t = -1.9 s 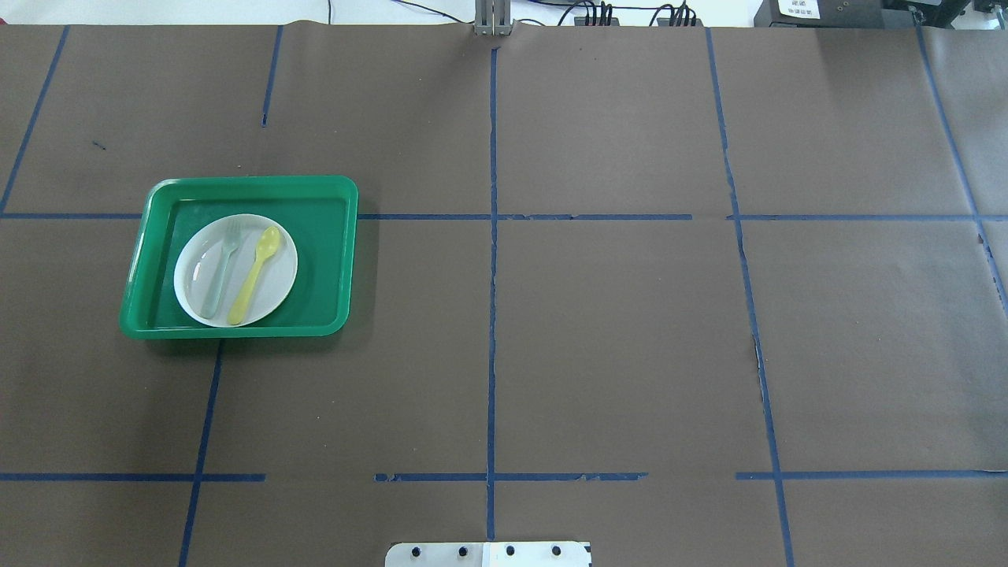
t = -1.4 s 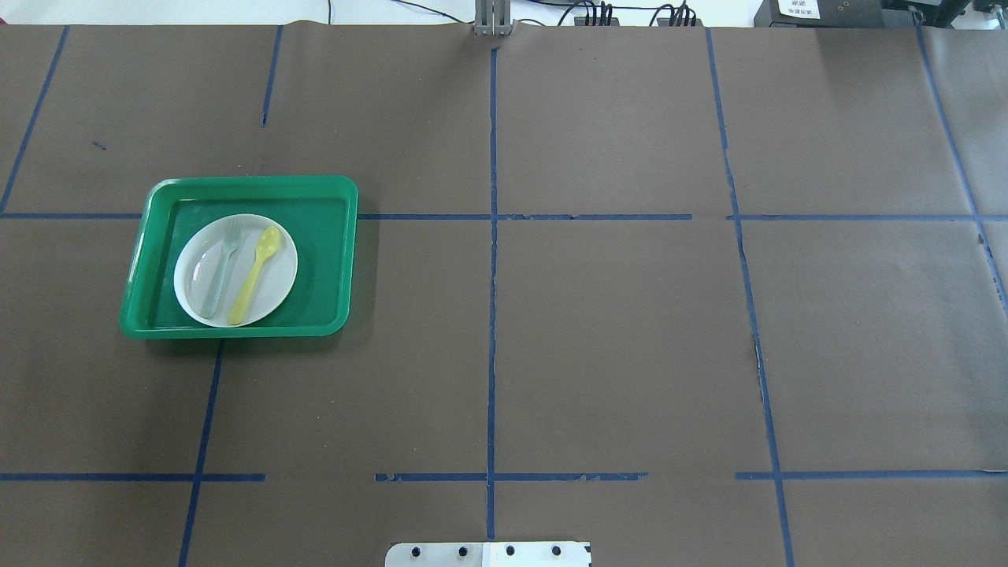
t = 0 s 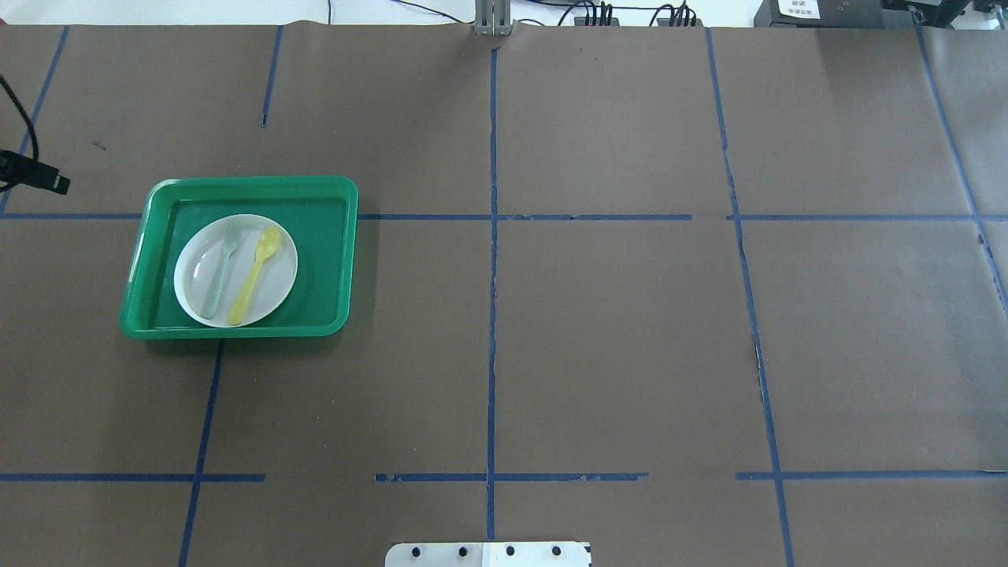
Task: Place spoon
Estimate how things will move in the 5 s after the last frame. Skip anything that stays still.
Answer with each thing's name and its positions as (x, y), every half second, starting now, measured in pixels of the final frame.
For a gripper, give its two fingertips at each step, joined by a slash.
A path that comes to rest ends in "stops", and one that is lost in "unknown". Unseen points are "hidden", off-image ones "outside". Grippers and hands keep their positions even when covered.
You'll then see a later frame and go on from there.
robot's left gripper: (3, 171)/(63, 187) (161, 201)/(218, 213) (211, 246)/(264, 259) (235, 262)/(265, 270) (243, 272)/(269, 278) (240, 276)/(267, 282) (246, 278)/(261, 282) (246, 279)/(261, 283) (245, 280)/(259, 283) (247, 287)/(258, 289) (237, 269)/(247, 270)

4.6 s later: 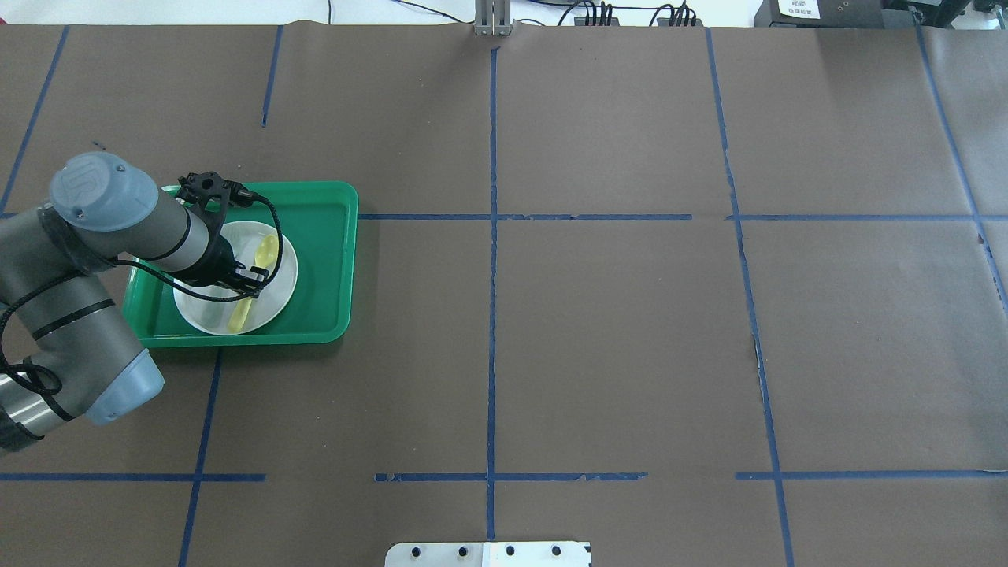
yellow plastic spoon: (254, 280) (246, 247) (274, 232) (310, 250) (324, 264) stops
robot's left gripper: (247, 289)/(257, 291) (234, 257)/(244, 257) (271, 229)/(282, 227) (308, 262)/(318, 261) (312, 274)/(328, 271) (302, 264)/(332, 260) (224, 208)/(286, 205) (27, 143)/(97, 160) outside outside outside

